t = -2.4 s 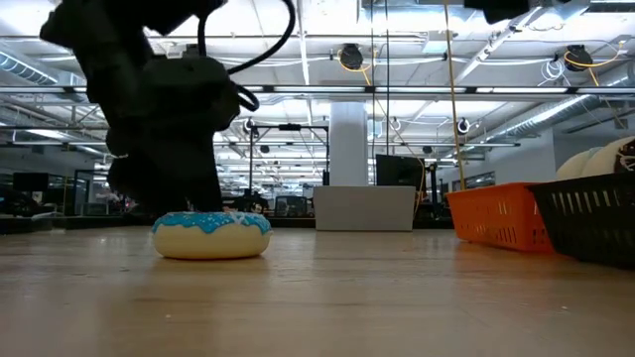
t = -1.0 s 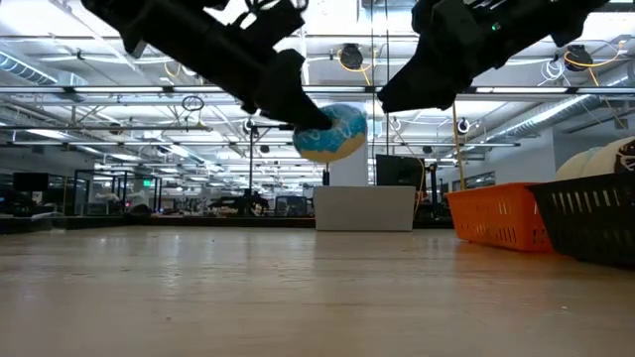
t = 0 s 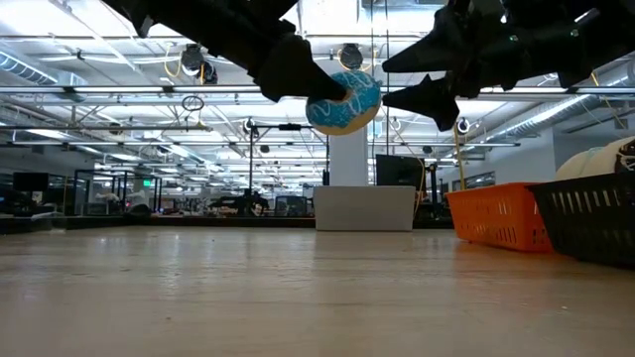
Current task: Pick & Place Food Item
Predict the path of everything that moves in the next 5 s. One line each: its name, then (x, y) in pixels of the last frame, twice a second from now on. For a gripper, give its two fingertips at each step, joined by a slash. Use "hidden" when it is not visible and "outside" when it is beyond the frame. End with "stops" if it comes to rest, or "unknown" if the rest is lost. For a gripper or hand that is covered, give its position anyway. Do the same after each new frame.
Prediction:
blue frosted donut: (343, 102) (343, 102) (343, 102) (345, 103) (346, 102) (346, 89) hidden hidden hidden hidden hidden
robot's left gripper: (342, 91)/(344, 93) (341, 90)/(344, 93) (341, 90)/(344, 93) (342, 90)/(344, 93) (343, 90)/(346, 91) (337, 84)/(358, 71) (328, 17)/outside (320, 55)/(336, 21) (320, 58)/(338, 22) (320, 62)/(338, 27) (318, 67)/(336, 34)
robot's right gripper: (398, 70)/(396, 94) (389, 81)/(388, 105) (381, 78)/(378, 102) (380, 84)/(379, 99) (380, 89)/(379, 94) (380, 90)/(379, 92) (395, 43)/(394, 45) outside/(599, 3) outside outside outside

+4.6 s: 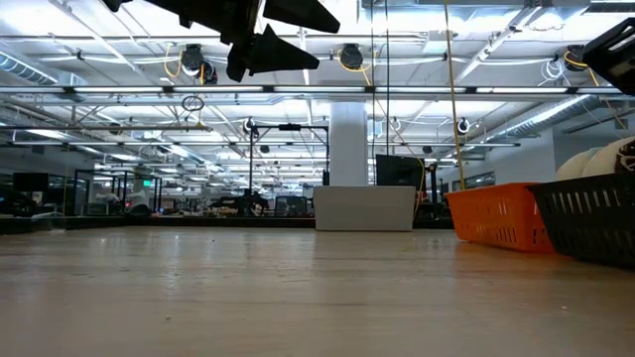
chocolate frosted donut: (619, 167) (628, 167) (633, 172) hidden hidden hidden hidden hidden hidden hidden hidden
robot's left gripper: (320, 63)/(338, 27) (318, 68)/(336, 34) (318, 68)/(336, 33) (318, 67)/(336, 33) (319, 63)/(335, 38) (258, 71)/(262, 43) (201, 86)/(195, 56) (196, 96)/(188, 67) (196, 93)/(184, 64) stops
robot's right gripper: outside outside outside outside outside outside outside (522, 20)/(511, 34) (507, 58)/(498, 67) (491, 88)/(487, 95) (491, 95)/(487, 102)

